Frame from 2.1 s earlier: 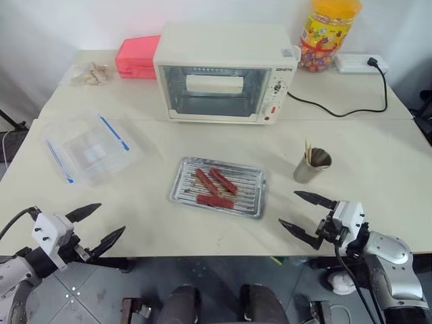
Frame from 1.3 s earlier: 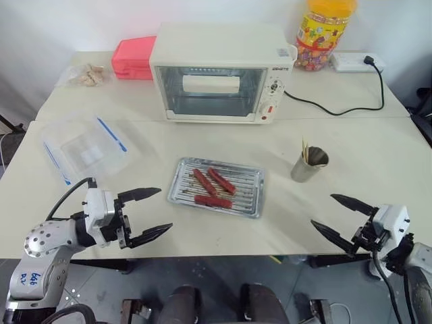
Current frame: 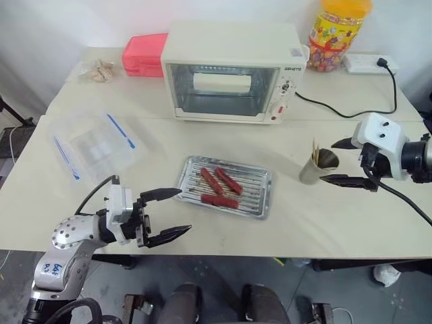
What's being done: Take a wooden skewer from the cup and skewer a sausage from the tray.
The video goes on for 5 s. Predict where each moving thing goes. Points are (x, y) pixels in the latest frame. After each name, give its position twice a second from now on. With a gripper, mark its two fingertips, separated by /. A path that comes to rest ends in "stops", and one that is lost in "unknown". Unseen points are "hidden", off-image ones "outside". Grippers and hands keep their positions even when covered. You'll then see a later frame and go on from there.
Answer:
wooden skewer: (322, 173) (322, 173) (322, 172) (346, 153) (310, 156) (263, 166) (230, 171) (227, 167) (230, 164) (220, 165) (176, 178)
left gripper: (182, 191)/(192, 226) (184, 191)/(193, 227) (184, 188)/(194, 224) (189, 183)/(198, 218) (185, 180)/(196, 215) (181, 177)/(192, 211) (188, 169)/(200, 203) (214, 153)/(227, 188) (221, 162)/(227, 174) (214, 169)/(217, 174) (172, 181)/(176, 185)
right gripper: (331, 146)/(319, 178) (323, 162)/(321, 167) (323, 161)/(322, 166) (354, 138)/(354, 142) (323, 138)/(323, 143) (278, 145)/(278, 150) (250, 147)/(248, 152) (249, 139)/(248, 143) (250, 135)/(249, 139) (257, 133)/(257, 146) (275, 159)/(274, 184)

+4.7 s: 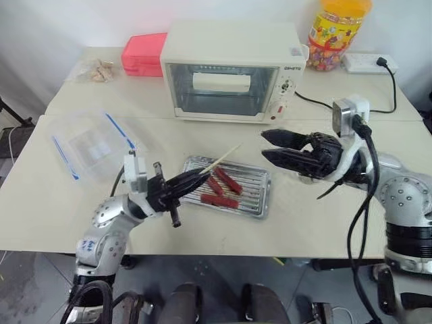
wooden skewer: (213, 165) (152, 186) (134, 194) (141, 194) (146, 196) (150, 204) (163, 217) (178, 218) (190, 218) (191, 213) (192, 215)
red sausage: (219, 201) (217, 201) (216, 201) (215, 201) (216, 201) (227, 200) (244, 198) (245, 201) (245, 203) (247, 205) (245, 207)
left gripper: (207, 169)/(211, 174) (149, 188)/(153, 192) (132, 195)/(136, 199) (139, 196)/(142, 199) (143, 198)/(147, 201) (148, 205)/(151, 209) (158, 217)/(160, 223) (173, 217)/(174, 223) (185, 217)/(186, 223) (186, 213)/(188, 218) (187, 214)/(189, 219)
right gripper: (261, 134)/(261, 153) (285, 176)/(283, 205) (270, 183)/(266, 212) (239, 187)/(237, 210) (223, 190)/(222, 208) (236, 192)/(236, 204) (254, 194)/(257, 202) (253, 196)/(255, 204) (253, 198)/(255, 206) (254, 199)/(256, 207) (252, 202)/(254, 210)

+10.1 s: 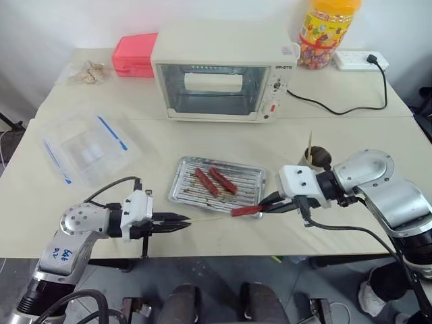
wooden skewer: (195, 221) (198, 216) (199, 215) (200, 215) (205, 213) (218, 208) (223, 209) (165, 199) (83, 158) (59, 130) (72, 142)
red sausage: (251, 210) (249, 207) (250, 207) (250, 207) (247, 207) (247, 204) (249, 205) (188, 185) (91, 133) (58, 106) (71, 122)
left gripper: (191, 219)/(192, 224) (193, 215)/(194, 220) (194, 214)/(194, 219) (195, 214)/(196, 219) (200, 212)/(201, 218) (212, 206)/(214, 212) (218, 207)/(219, 212) (159, 199)/(162, 203) (81, 162)/(85, 163) (57, 128)/(66, 127) (67, 122)/(87, 123)
right gripper: (258, 204)/(260, 212) (256, 201)/(258, 209) (257, 201)/(259, 209) (257, 201)/(259, 210) (254, 201)/(256, 209) (254, 199)/(256, 207) (250, 201)/(252, 212) (255, 178)/(260, 214) (260, 167)/(256, 208) (263, 160)/(253, 199) (267, 156)/(256, 195)

